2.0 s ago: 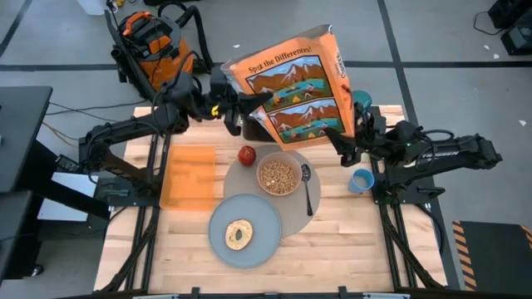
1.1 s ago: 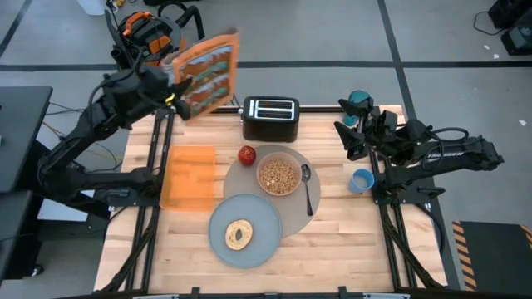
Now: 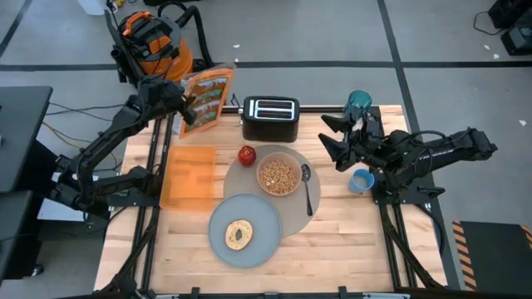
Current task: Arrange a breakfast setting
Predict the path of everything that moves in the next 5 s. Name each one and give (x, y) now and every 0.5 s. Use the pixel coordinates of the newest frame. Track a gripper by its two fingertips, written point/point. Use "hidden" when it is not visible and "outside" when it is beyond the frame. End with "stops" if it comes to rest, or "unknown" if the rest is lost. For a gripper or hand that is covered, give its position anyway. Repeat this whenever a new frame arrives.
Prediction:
orange cereal box: (204, 100) (201, 100) (197, 102) (193, 105) (188, 108) stops
small blue cup: (361, 181) (361, 181) (361, 181) (361, 181) (361, 181) (361, 181) (361, 181) (361, 181) (361, 181) (360, 181) (352, 173)
robot's left gripper: (196, 98)/(196, 99) (188, 99)/(193, 104) (176, 95)/(186, 104) (175, 96)/(184, 104) (169, 91)/(181, 101) (175, 78)/(185, 89) (199, 105)/(199, 120) (208, 122)/(204, 140) (218, 129)/(215, 148) stops
robot's right gripper: (319, 133)/(322, 116) (320, 135)/(322, 117) (319, 134)/(323, 117) (319, 134)/(323, 117) (319, 135)/(322, 118) (306, 141)/(315, 121) (331, 172)/(345, 159) (344, 182)/(362, 175) (343, 185)/(360, 182) (351, 183)/(355, 182) (343, 176)/(343, 176)

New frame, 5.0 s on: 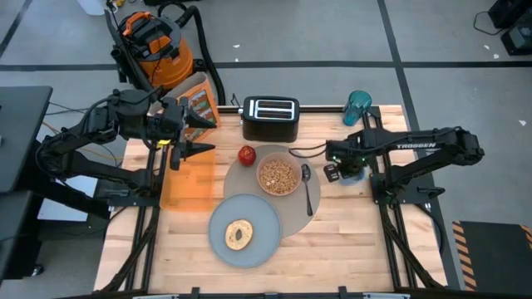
small blue cup: (352, 173) hidden hidden hidden hidden hidden (306, 140) stops
robot's left gripper: (217, 127)/(215, 146) (220, 126)/(218, 145) (219, 123)/(219, 141) (219, 122)/(219, 140) (219, 122)/(219, 140) (219, 122)/(219, 140) (222, 120)/(221, 138) (233, 148)/(233, 148) (242, 142)/(242, 143) (242, 150)/(242, 152) (214, 158)/(214, 159)
robot's right gripper: (345, 178)/(345, 178) (322, 149)/(322, 149) (308, 147)/(308, 147) (306, 148)/(306, 145) (309, 144)/(311, 138) (303, 144)/(304, 142) (299, 147)/(299, 147) (326, 140)/(326, 140) (330, 161)/(330, 160) (328, 157)/(328, 157) (344, 158)/(344, 157)

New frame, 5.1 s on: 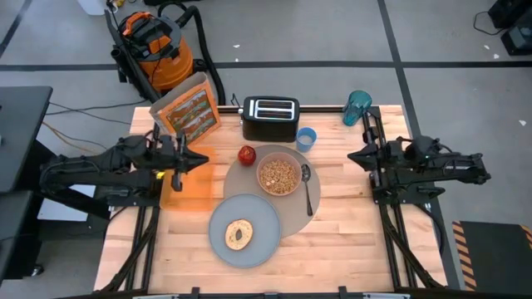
robot's left gripper: (210, 158)/(210, 160) (208, 168)/(208, 170) (210, 176)/(210, 177) (210, 179)/(210, 180) (210, 179)/(210, 180) (211, 179)/(210, 181) (211, 180)/(210, 181) (211, 179)/(211, 180) (211, 179)/(211, 180) (211, 176)/(211, 178) (208, 170)/(208, 171)
robot's right gripper: (347, 156)/(346, 156) (352, 141)/(352, 141) (291, 177)/(291, 177) (276, 187)/(276, 187) (277, 189)/(277, 189) (274, 196)/(274, 195) (270, 199)/(270, 199) (272, 181)/(272, 181) (307, 169)/(307, 169) (327, 172)/(327, 171) (336, 173)/(336, 172)

